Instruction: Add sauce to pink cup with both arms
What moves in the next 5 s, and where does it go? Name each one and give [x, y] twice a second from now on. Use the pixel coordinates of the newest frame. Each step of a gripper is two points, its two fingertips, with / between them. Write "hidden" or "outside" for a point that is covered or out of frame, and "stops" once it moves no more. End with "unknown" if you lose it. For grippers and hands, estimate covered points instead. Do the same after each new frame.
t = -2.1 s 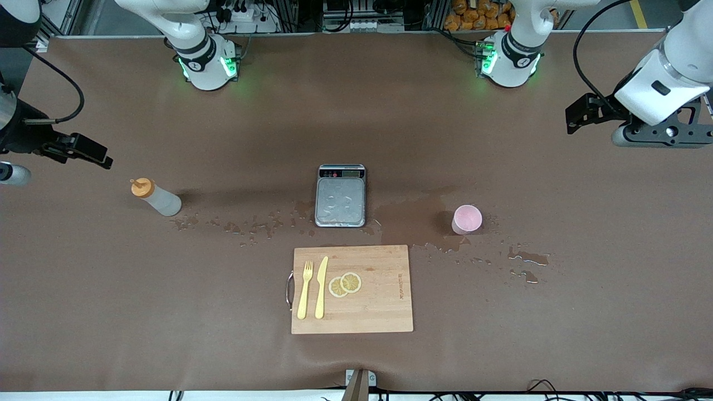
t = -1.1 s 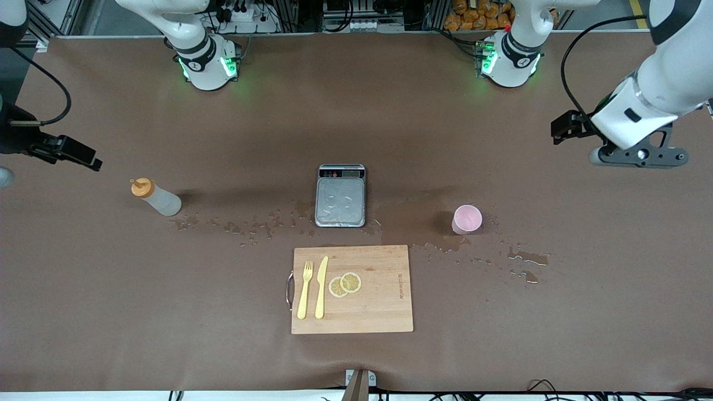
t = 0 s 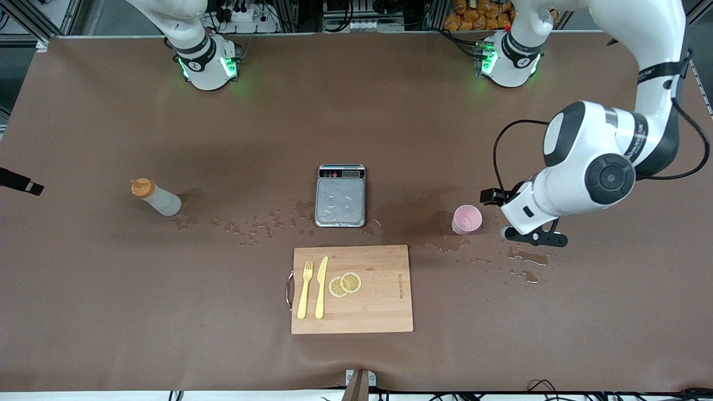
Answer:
pink cup: [467, 219] [467, 219] [467, 219] [467, 219] [465, 219] [465, 219] [462, 222] [428, 210] [393, 199] [370, 195] [346, 192]
robot's left gripper: [487, 202]/[522, 206] [477, 210]/[510, 214] [470, 217]/[501, 220] [465, 217]/[494, 219] [471, 216]/[479, 217] [475, 219]/[476, 219] [476, 222]/[477, 222] [438, 207]/[439, 207] [402, 191]/[403, 191] [366, 183]/[367, 182] [344, 182]/[345, 182]
robot's right gripper: [7, 182]/[39, 191] [18, 183]/[45, 195] [41, 170]/[60, 188] [73, 168]/[76, 192] [96, 174]/[97, 200] [110, 182]/[108, 208] [120, 189]/[118, 215] [135, 191]/[135, 217] [143, 192]/[144, 218] [151, 191]/[153, 217] [160, 188]/[163, 214]

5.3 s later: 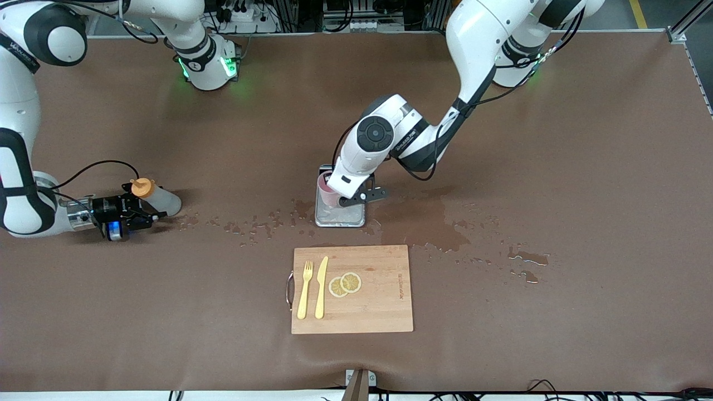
sauce bottle with orange cap: [157, 197] [158, 201] [156, 201] [150, 209] [140, 215] [155, 215] [172, 213] [196, 205] [221, 196] [243, 184] [264, 173]
robot's left gripper: [341, 183]/[342, 183] [342, 185]/[344, 184] [331, 189]/[351, 184] [337, 203]/[368, 195] [417, 219]/[452, 213] [486, 216]/[524, 217] [518, 194]/[559, 198] [549, 164]/[594, 169] [571, 141]/[618, 144] [576, 137]/[625, 141] [590, 137]/[638, 141]
robot's right gripper: [162, 189]/[166, 212] [165, 193]/[167, 207] [163, 195]/[165, 207] [157, 202]/[161, 217] [144, 208]/[148, 224] [152, 206]/[157, 222] [166, 209]/[170, 225] [187, 200]/[189, 217] [208, 187]/[210, 204] [220, 176]/[221, 193] [245, 161]/[244, 178]

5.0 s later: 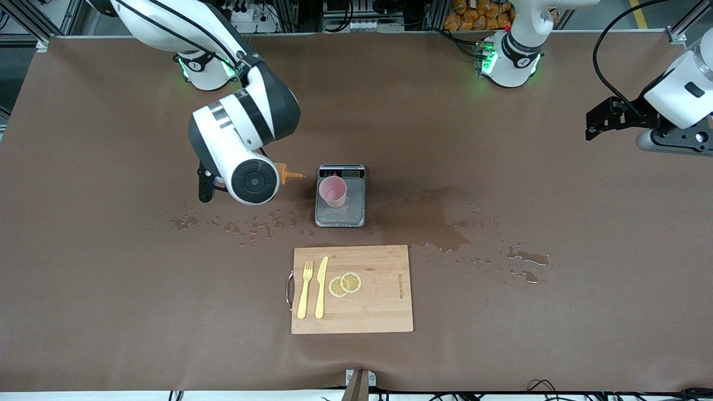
sauce bottle with orange cap: [263, 173] [275, 176] [287, 180] [271, 182] [237, 184] [224, 188] [191, 195] [162, 202] [152, 206] stops
robot's right gripper: [245, 161]/[244, 178] [250, 162]/[249, 178] [243, 165]/[242, 179] [241, 166]/[239, 180] [221, 171]/[222, 186] [212, 173]/[215, 188] [189, 185]/[194, 200] [166, 192]/[172, 207] [153, 197]/[158, 212] [160, 203]/[164, 217] [160, 204]/[163, 217]

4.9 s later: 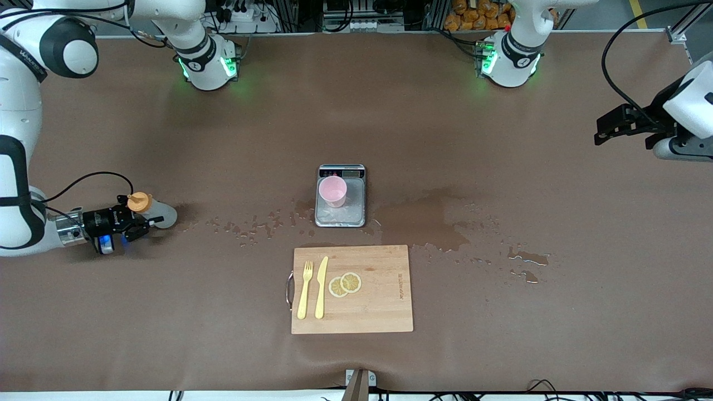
robot's left gripper: [597, 141]/[644, 145] [595, 141]/[642, 145] [594, 141]/[640, 145] [590, 141]/[637, 145] [587, 142]/[634, 146] [587, 142]/[633, 146] [593, 132]/[641, 136] [595, 130]/[643, 133] stops
robot's right gripper: [159, 203]/[163, 217] [159, 202]/[163, 221] [151, 202]/[156, 229] [126, 204]/[132, 231] [97, 204]/[106, 232] [95, 194]/[116, 220] [106, 177]/[132, 199] [113, 162]/[142, 182] [78, 143]/[114, 159] [56, 146]/[93, 160] [59, 133]/[96, 144]

